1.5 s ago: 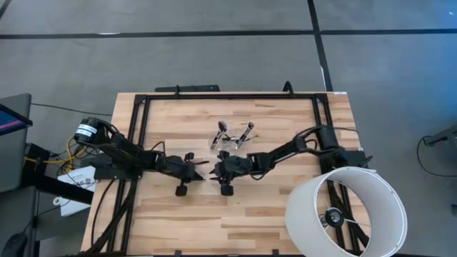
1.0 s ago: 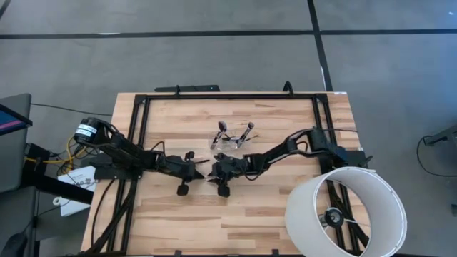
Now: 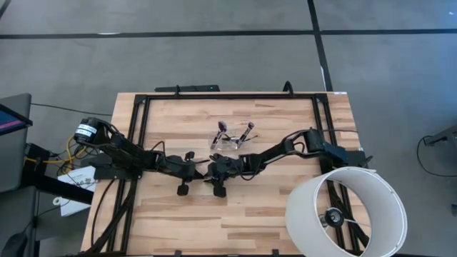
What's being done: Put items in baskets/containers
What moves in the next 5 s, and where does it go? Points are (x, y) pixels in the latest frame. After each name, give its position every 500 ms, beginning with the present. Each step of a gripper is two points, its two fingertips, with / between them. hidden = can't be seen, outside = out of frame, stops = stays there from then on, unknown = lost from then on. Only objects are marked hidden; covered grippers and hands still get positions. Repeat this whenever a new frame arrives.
slim silver-handled makeup brush: (199, 177) (199, 177) (199, 178) (199, 178) (199, 179) (201, 178) (202, 178) (206, 176) (208, 175) (208, 173) (209, 168)
robot's left gripper: (204, 178)/(204, 178) (204, 178)/(204, 179) (205, 176)/(204, 179) (197, 180)/(196, 185) (196, 180)/(195, 184) (196, 179)/(195, 181) (196, 179)/(195, 181) (197, 178)/(197, 178) (201, 176)/(201, 177) (206, 173)/(206, 174) (206, 171)/(206, 172)
robot's right gripper: (204, 182)/(204, 178) (204, 180)/(204, 180) (205, 181)/(205, 180) (207, 179)/(207, 178) (207, 179)/(207, 178) (208, 179)/(208, 179) (210, 179)/(210, 179) (212, 180)/(212, 178) (220, 170)/(220, 164) (210, 177)/(210, 169) (209, 172)/(208, 167)

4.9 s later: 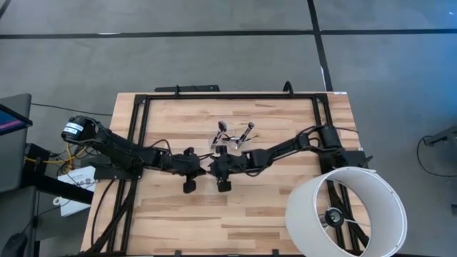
slim silver-handled makeup brush: (208, 171) (212, 156) (216, 141) (221, 126) (214, 134) (206, 142) (206, 139) (206, 135) (206, 133) (206, 134) (206, 139)
thin dark makeup brush: (246, 140) hidden hidden hidden hidden hidden hidden hidden hidden hidden (236, 131)
robot's left gripper: (206, 172)/(206, 173) (206, 170)/(206, 171) (206, 155)/(207, 158) (201, 145)/(202, 148) (209, 136)/(210, 139) (212, 139)/(212, 142) (212, 139)/(212, 140) (210, 133)/(210, 133) (209, 133)/(209, 133) (204, 131)/(204, 132) (203, 130)/(205, 133)
robot's right gripper: (208, 173)/(208, 167) (209, 172)/(209, 171) (221, 156)/(221, 156) (225, 129)/(225, 128) (217, 143)/(217, 142) (216, 142)/(216, 142) (216, 143)/(216, 142) (217, 140)/(218, 136) (229, 134)/(231, 127) (228, 138)/(230, 131) (227, 147)/(229, 139)

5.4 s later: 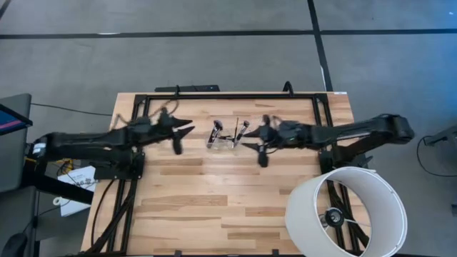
robot's left gripper: (193, 121)/(196, 126) (173, 132)/(173, 135) (178, 139)/(178, 140) (182, 142)/(182, 142) stops
robot's right gripper: (240, 144)/(241, 137) (266, 140)/(267, 135) (283, 147)/(283, 142) (288, 152)/(287, 147) stops

